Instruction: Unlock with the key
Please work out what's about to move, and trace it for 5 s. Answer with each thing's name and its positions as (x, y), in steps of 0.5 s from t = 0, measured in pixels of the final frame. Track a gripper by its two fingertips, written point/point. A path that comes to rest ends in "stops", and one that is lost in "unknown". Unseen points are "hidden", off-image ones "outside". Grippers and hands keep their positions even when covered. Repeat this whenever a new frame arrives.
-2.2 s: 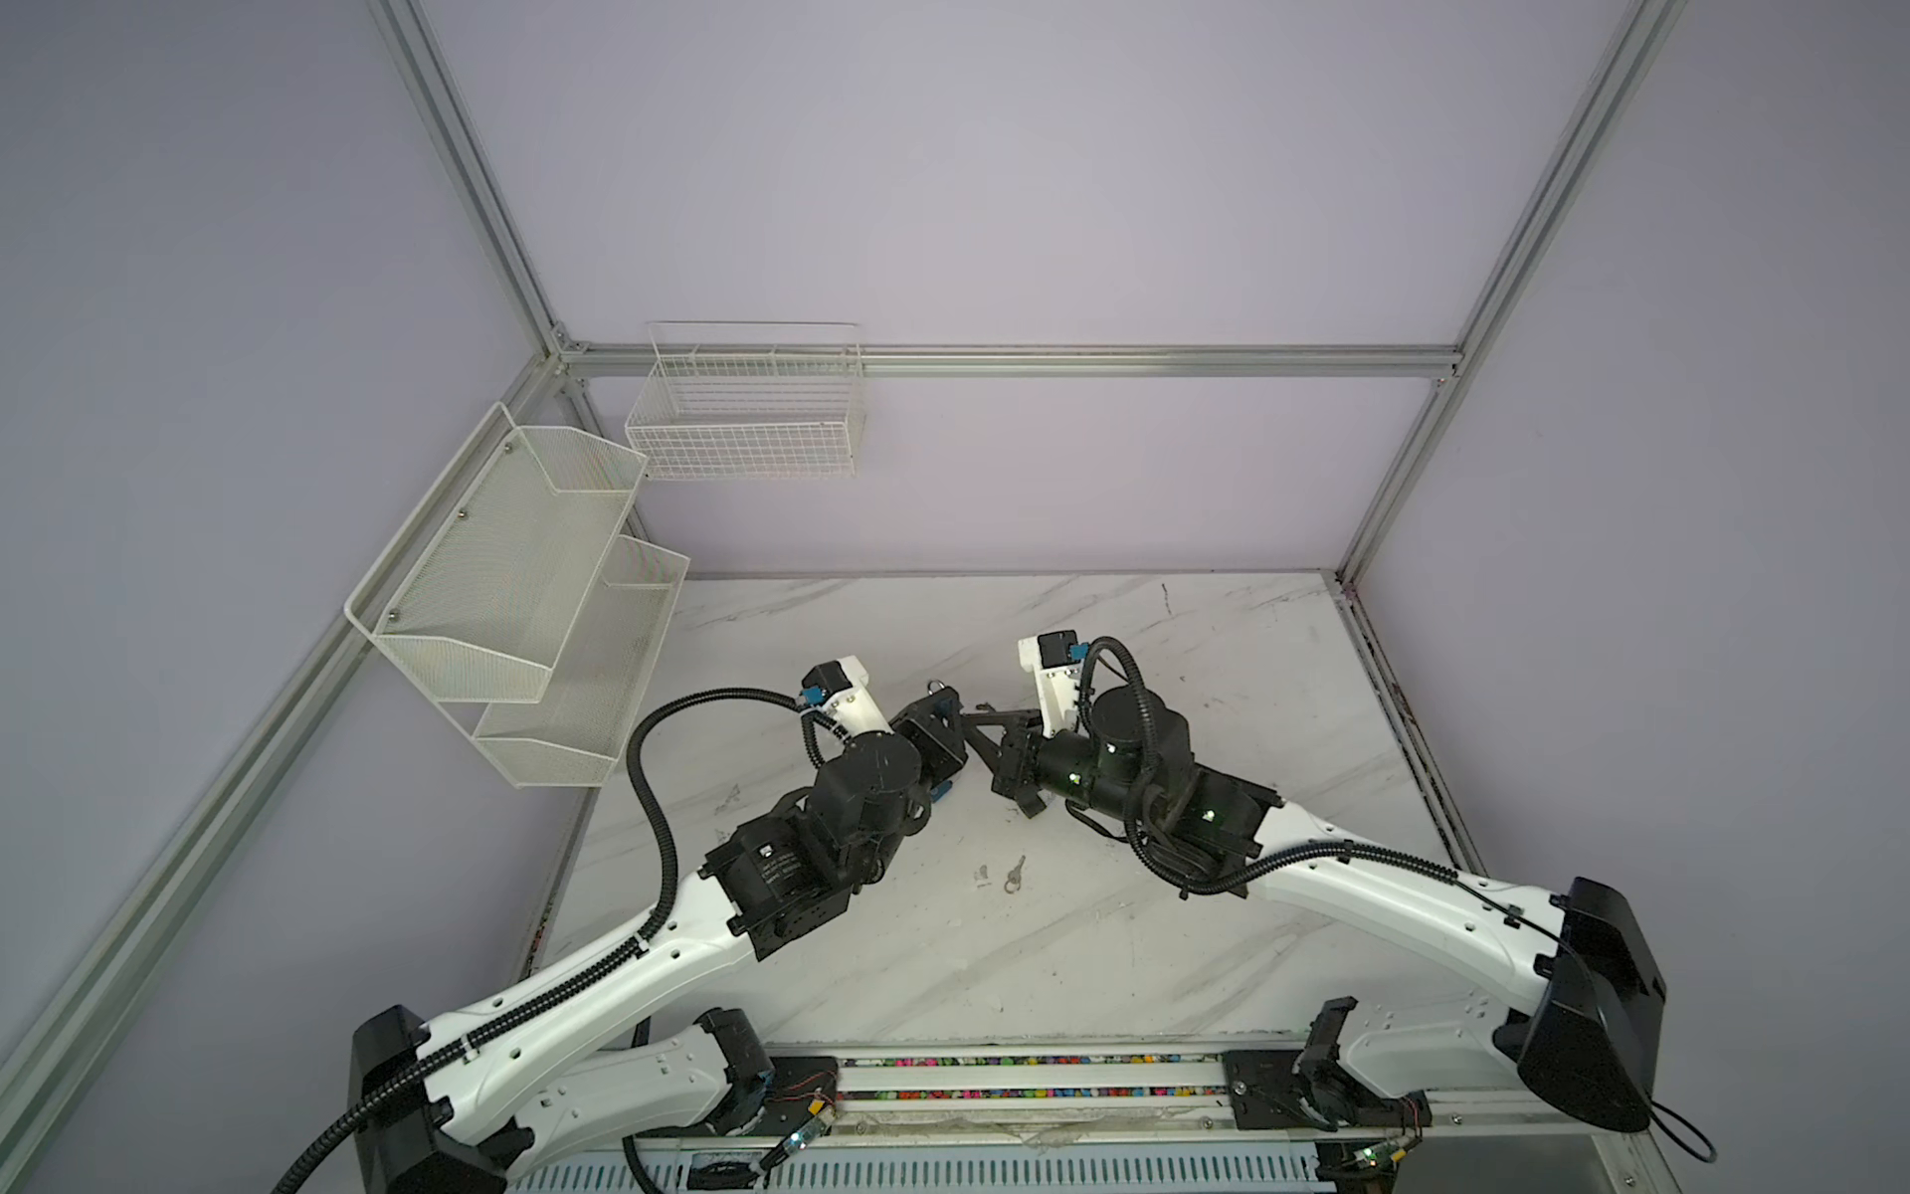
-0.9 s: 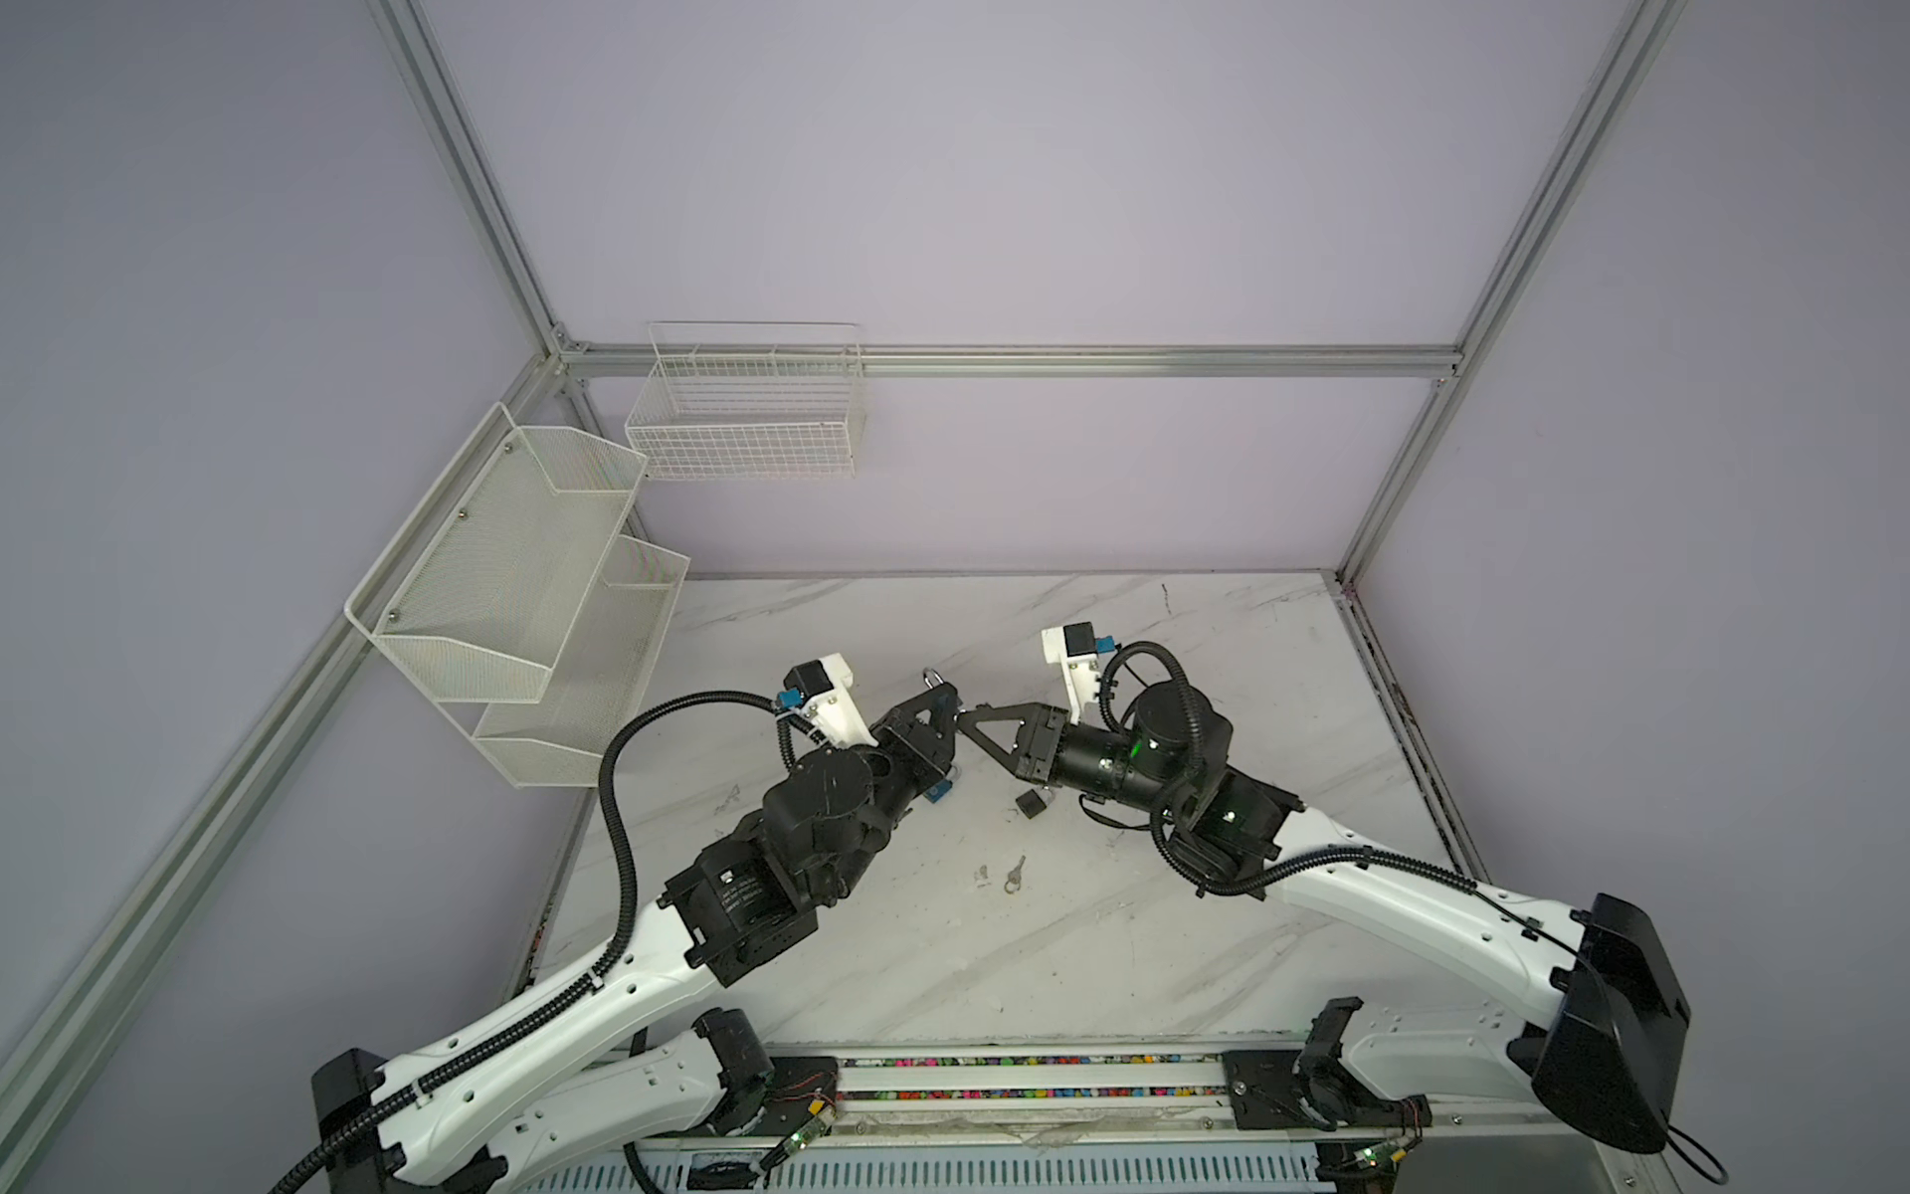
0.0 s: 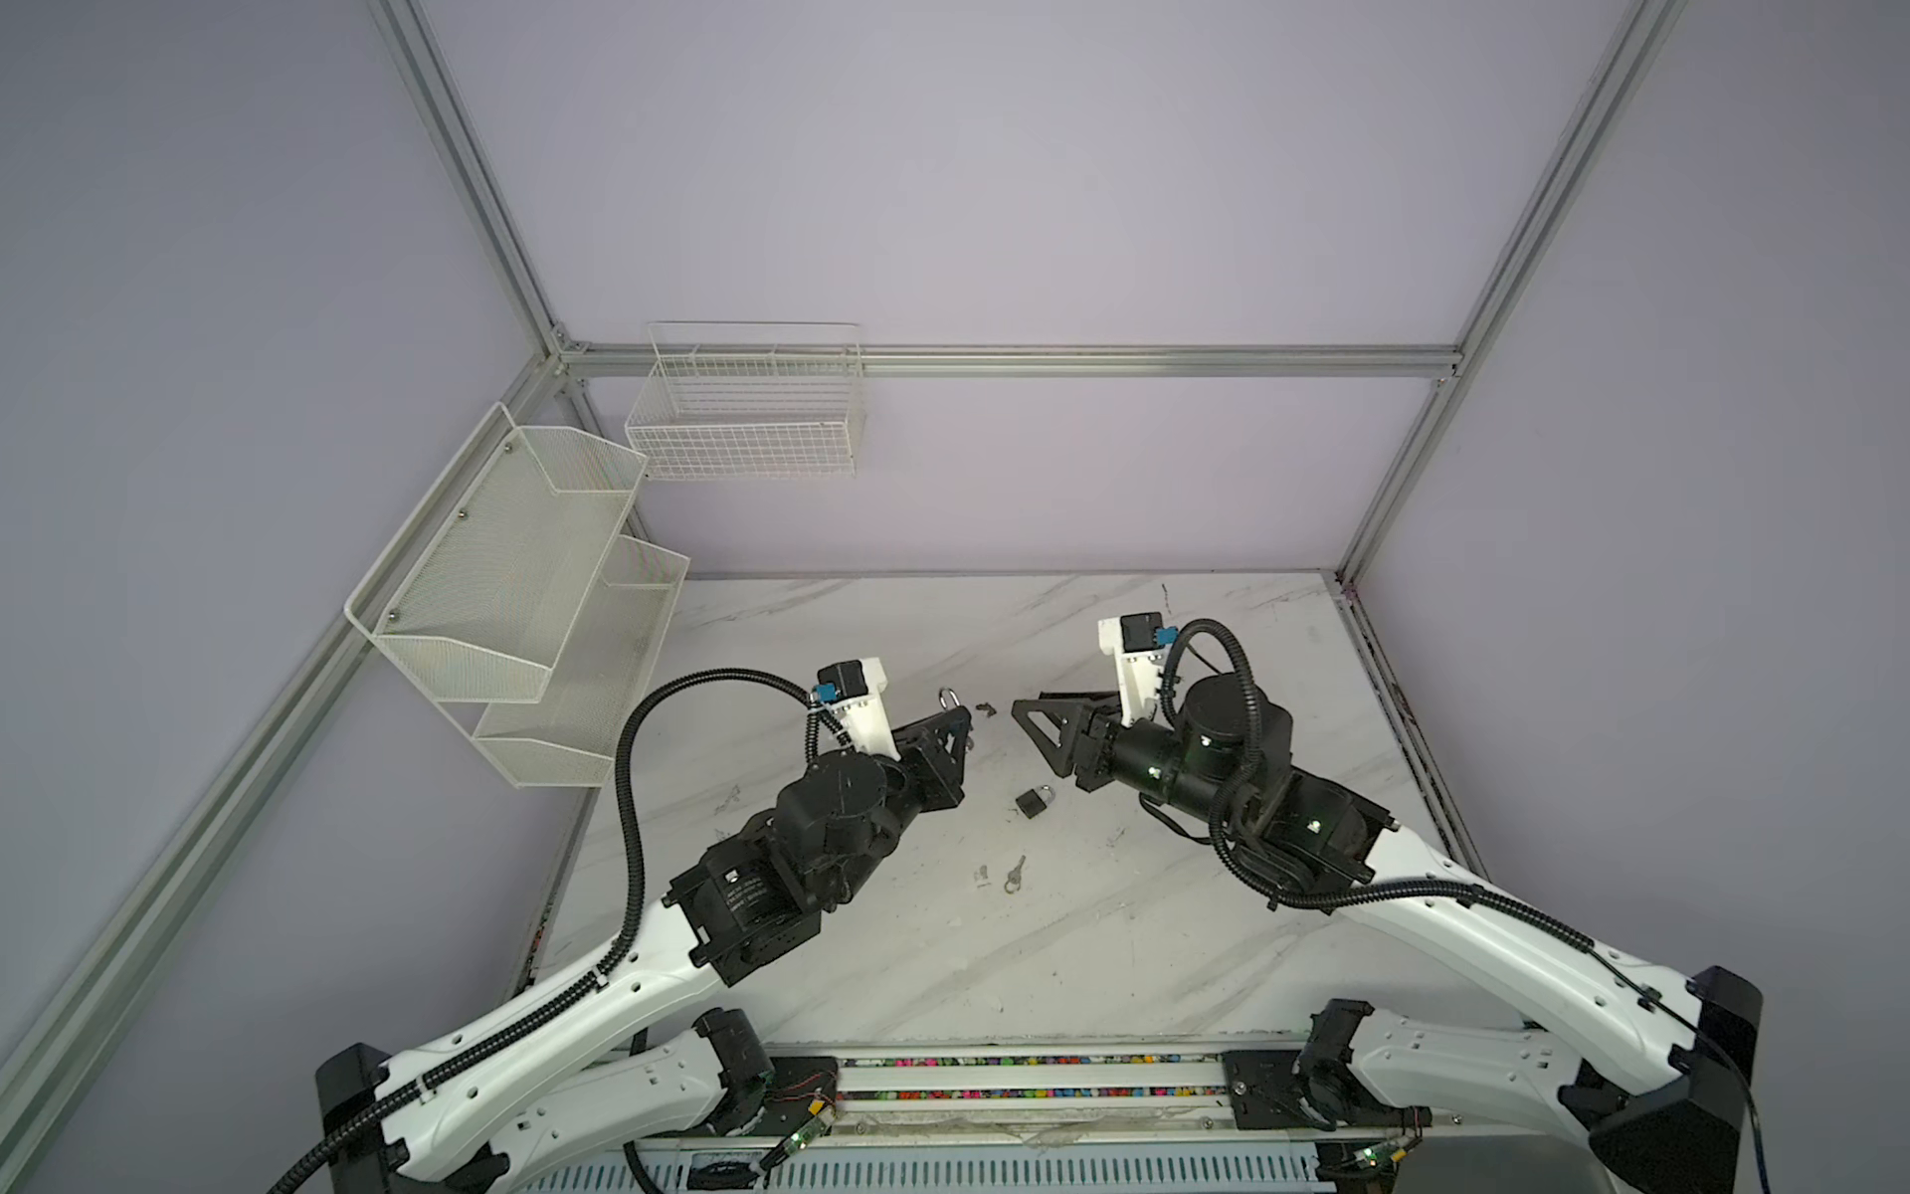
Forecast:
small blue padlock: (952, 707) (982, 728) (1018, 749) (1015, 749) (1019, 751) (1024, 754) (1030, 757) (1033, 758) (1045, 764) (1104, 779) hidden
robot's left gripper: (952, 718)/(966, 714) (973, 729)/(989, 737) (1014, 746)/(1029, 758) (1020, 746)/(1034, 759) (1020, 745)/(1035, 758) (1021, 746)/(1035, 759) (1023, 747)/(1037, 761) (1023, 747)/(1037, 761) (1033, 758)/(1048, 768) (1090, 785)/(1106, 788) (1106, 800)/(1121, 801)
robot's right gripper: (1013, 708)/(1039, 701) (1045, 699)/(1084, 687) (1040, 712)/(1087, 699) (1009, 725)/(1061, 709) (1017, 723)/(1075, 707) (1027, 718)/(1088, 699) (1042, 711)/(1102, 692) (1048, 737)/(1106, 717) (1108, 693)/(1184, 684) (1160, 676)/(1243, 688) (1183, 676)/(1256, 700)

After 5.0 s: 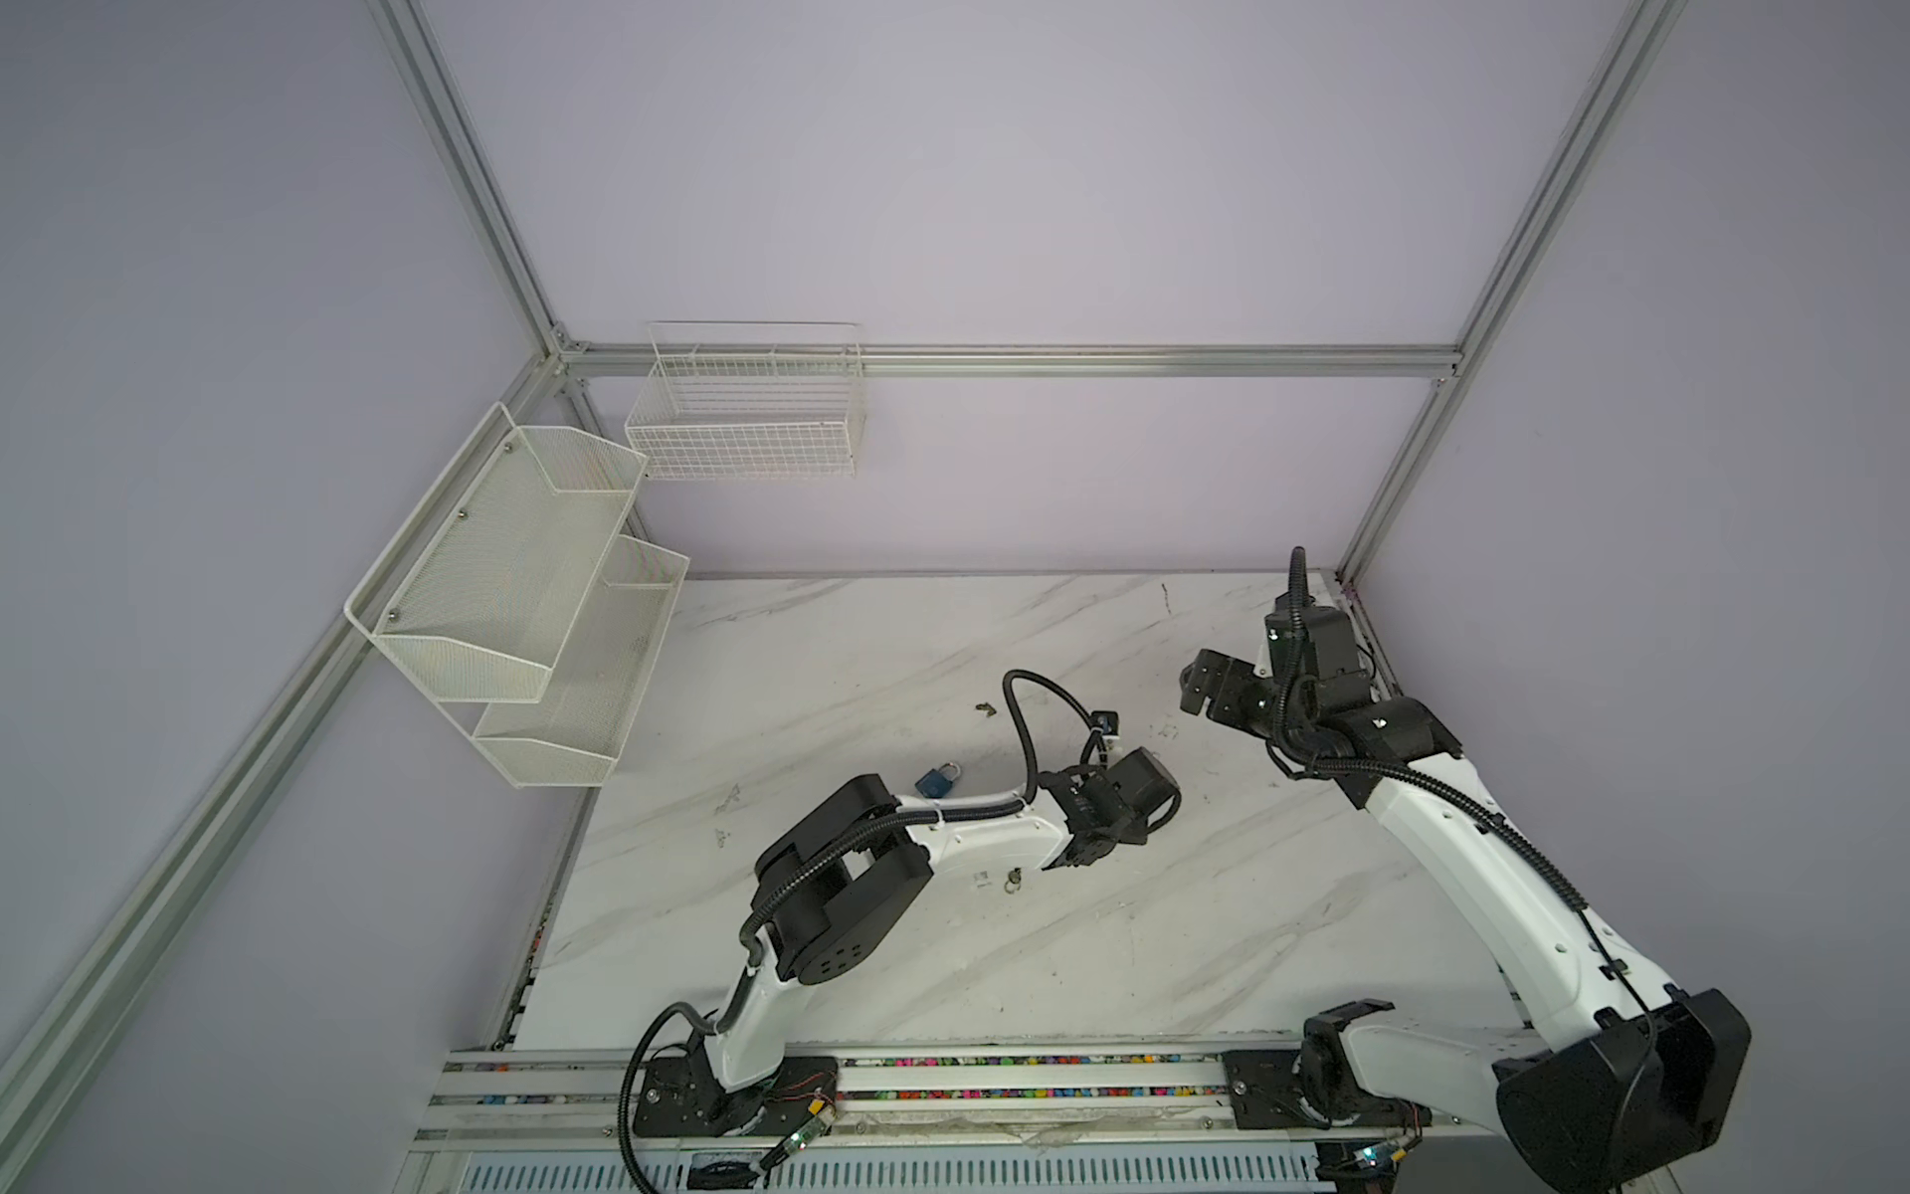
robot's left gripper: (1106, 800)/(1121, 801) (1104, 805)/(1119, 806) (1091, 808)/(1117, 810) (1091, 754)/(1127, 753) (931, 766)/(973, 762) (878, 808)/(921, 804) (883, 816)/(926, 812) stops
robot's right gripper: (1183, 676)/(1256, 700) (1177, 677)/(1249, 698) (1182, 671)/(1254, 692) (1184, 658)/(1256, 675) (1076, 720)/(1148, 722) (990, 846)/(1058, 842) (998, 879)/(1043, 887) (998, 888)/(1024, 895) (1000, 890)/(1020, 897) (1007, 878)/(1024, 884) (1007, 876)/(1020, 881)

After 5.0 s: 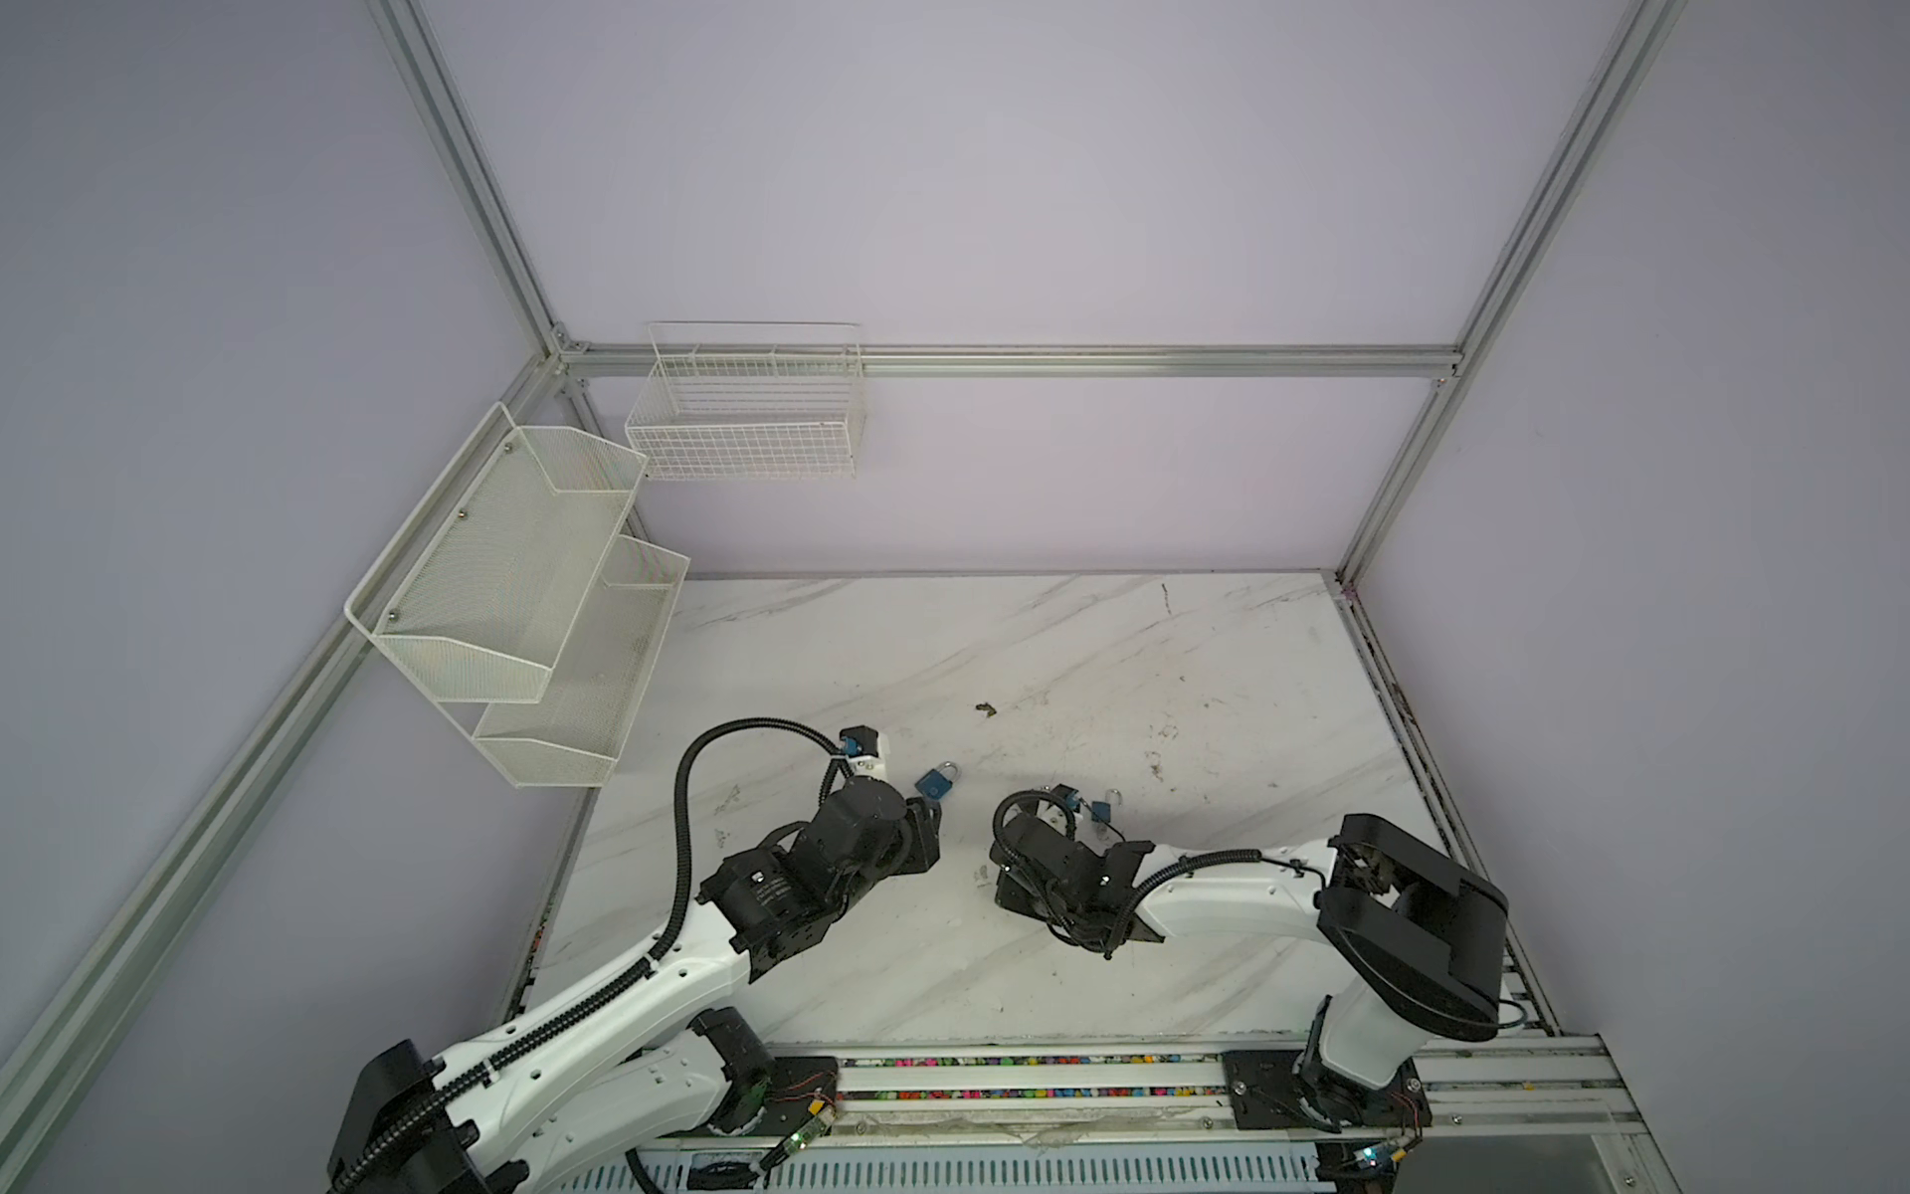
silver key with ring: hidden hidden hidden hidden hidden hidden (1045, 866) (1043, 860) (1045, 829) (1033, 784) (1022, 763)
robot's left gripper: (897, 813)/(940, 808) (896, 813)/(939, 807) (909, 805)/(950, 798) (923, 796)/(961, 784) (939, 792)/(974, 779) (944, 800)/(980, 787) (945, 800)/(981, 787) (953, 796)/(987, 782) (957, 783)/(988, 767) (978, 763)/(1001, 747) (1006, 750)/(1021, 745)
robot's right gripper: (1008, 877)/(1020, 881) (1008, 875)/(1011, 876) (1040, 862)/(1043, 862) (1064, 872)/(1070, 871) (1059, 865)/(1083, 860) (1062, 873)/(1079, 869) (1064, 876)/(1075, 873) (1064, 871)/(1068, 869) (1060, 829)/(1063, 828) (1048, 786)/(1052, 785) (1028, 767)/(1031, 767)

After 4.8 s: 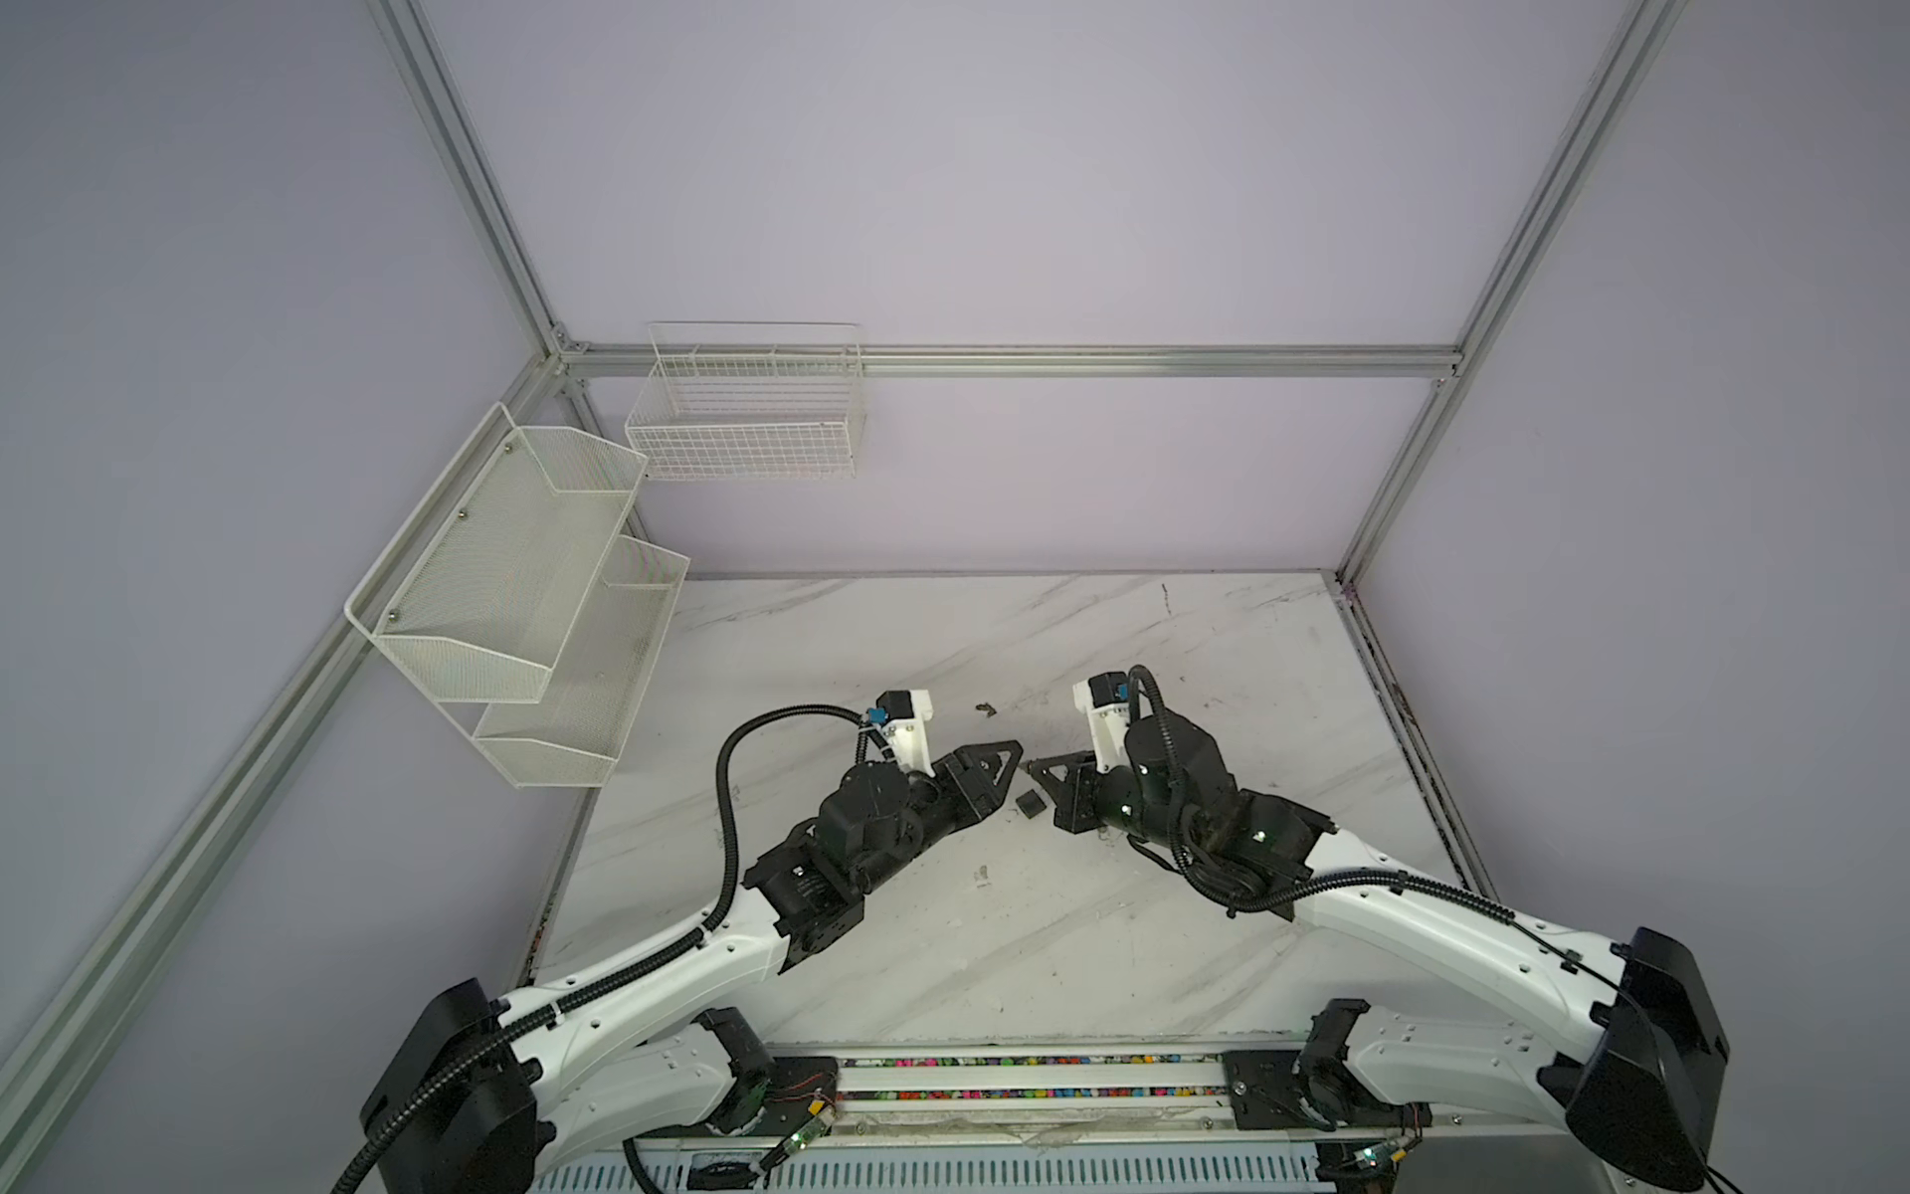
silver key with ring: (1024, 764) (1019, 761) (1015, 759) (1016, 762) (1041, 767) (1042, 765) (1044, 762) (1047, 760) (1057, 757) (1084, 758) (1110, 773)
robot's left gripper: (1000, 756)/(1020, 746) (1007, 749)/(1018, 745) (1009, 746)/(1011, 745) (996, 753)/(998, 753) (1028, 745)/(1030, 745) (1043, 749)/(1045, 750) (1048, 743)/(1049, 744) (1048, 743)/(1049, 744) (1032, 726)/(1052, 735) (1000, 736)/(1035, 737) (1014, 778)/(1053, 779)
robot's right gripper: (1034, 767)/(1036, 767) (1026, 765)/(1029, 765) (1025, 764)/(1028, 764) (1014, 769)/(1039, 763) (1052, 769)/(1064, 763) (1048, 776)/(1053, 769) (1047, 774)/(1050, 770) (1048, 772)/(1049, 771) (1056, 761)/(1057, 760) (1090, 771)/(1093, 771) (1115, 782)/(1118, 783)

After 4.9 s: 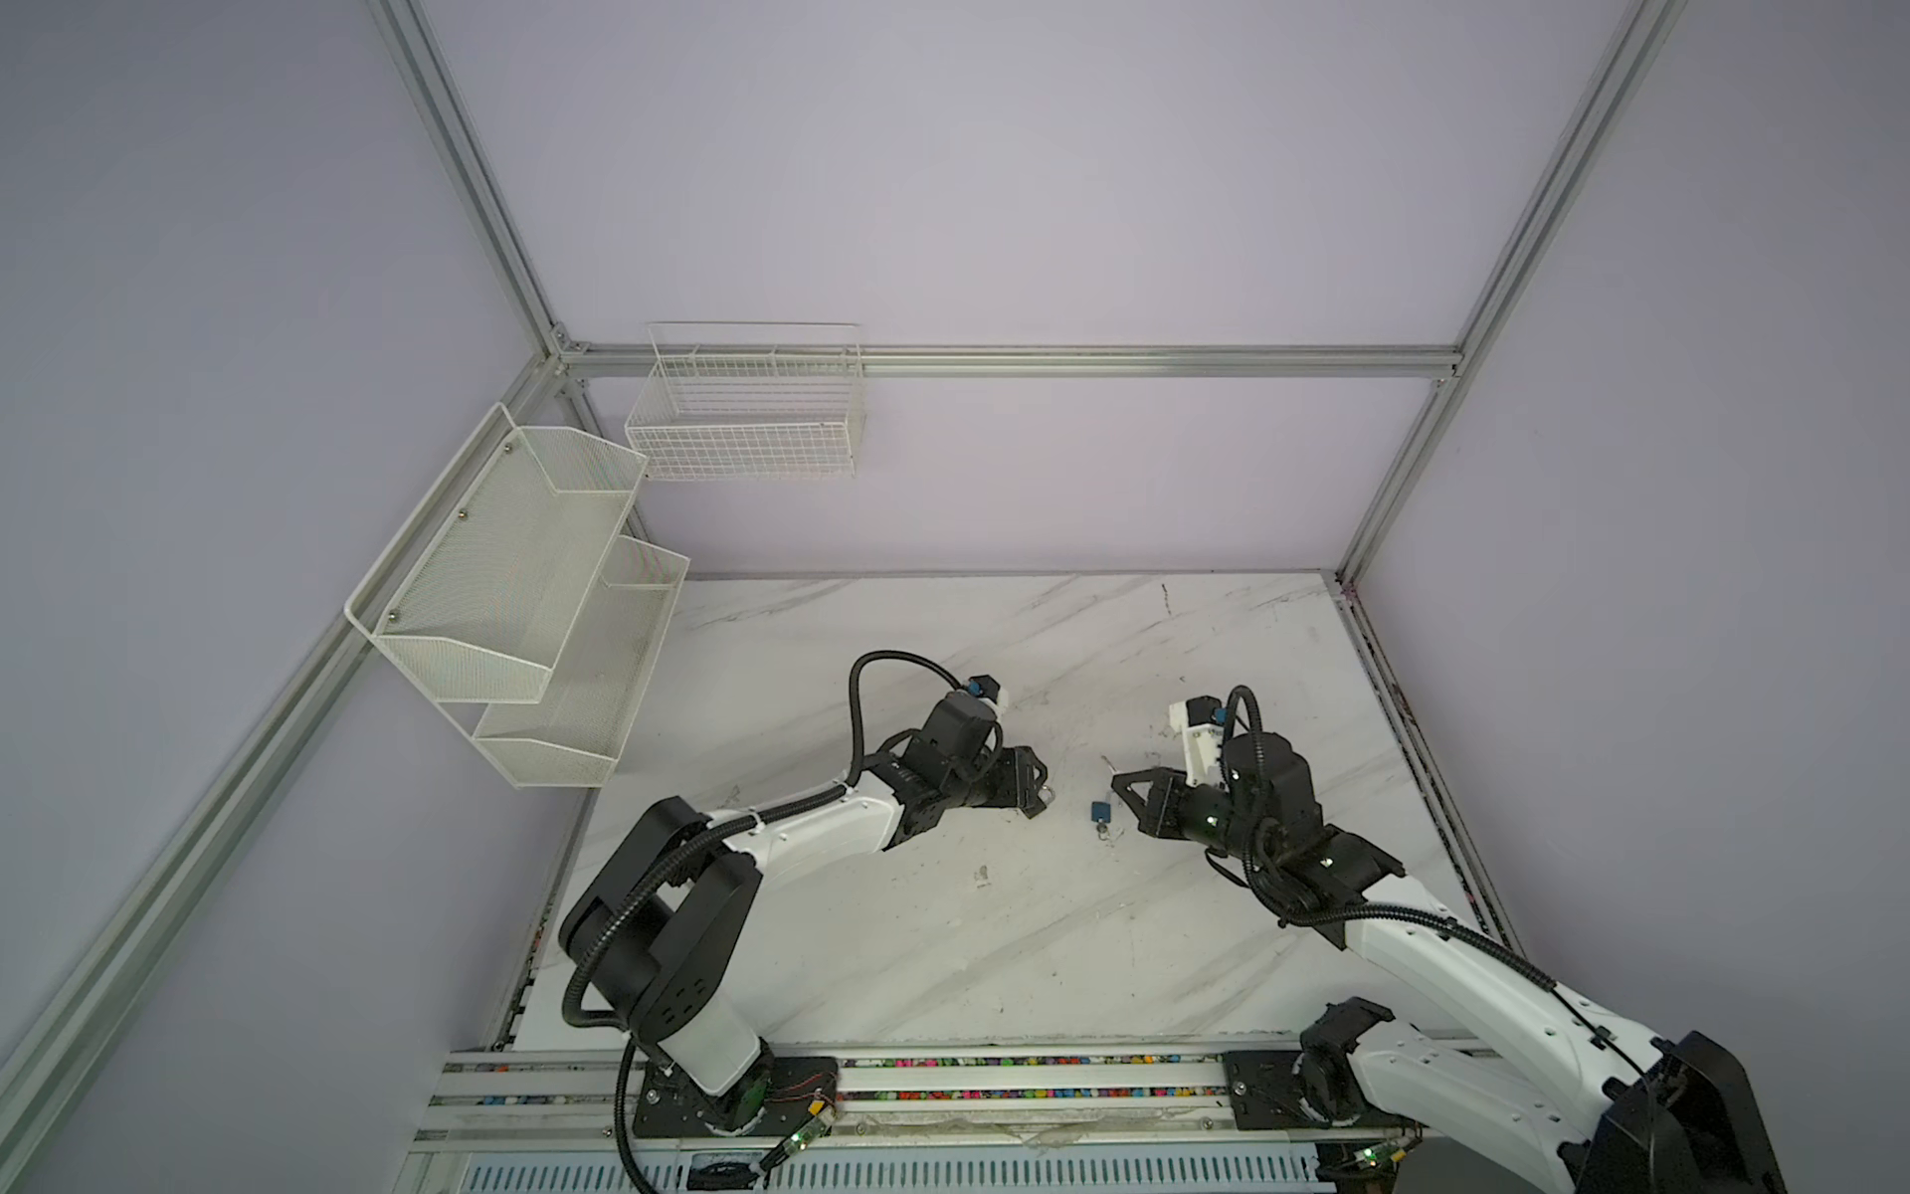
silver key with ring: (1110, 773) (1110, 773) (1110, 773) (1113, 773) (1119, 767) (1128, 755) (1140, 755) (1138, 758) (1053, 806) (1006, 800) (998, 795)
robot's left gripper: (1009, 773)/(1047, 773) (1028, 775)/(1067, 780) (1034, 788)/(1076, 798) (1029, 806)/(1072, 814) (1029, 808)/(1064, 813) (1029, 808)/(1058, 813) (1027, 808)/(1048, 810) (1004, 791)/(1026, 786) (975, 775)/(991, 760) stops
robot's right gripper: (1115, 782)/(1118, 782) (1114, 785)/(1118, 785) (1111, 790)/(1115, 790) (1118, 784)/(1121, 784) (1125, 777)/(1129, 778) (1130, 763)/(1134, 763) (1144, 767)/(1148, 767) (1156, 763)/(1161, 764) (1056, 823)/(1060, 822) (1008, 814)/(1012, 813) (1001, 804)/(1005, 803)

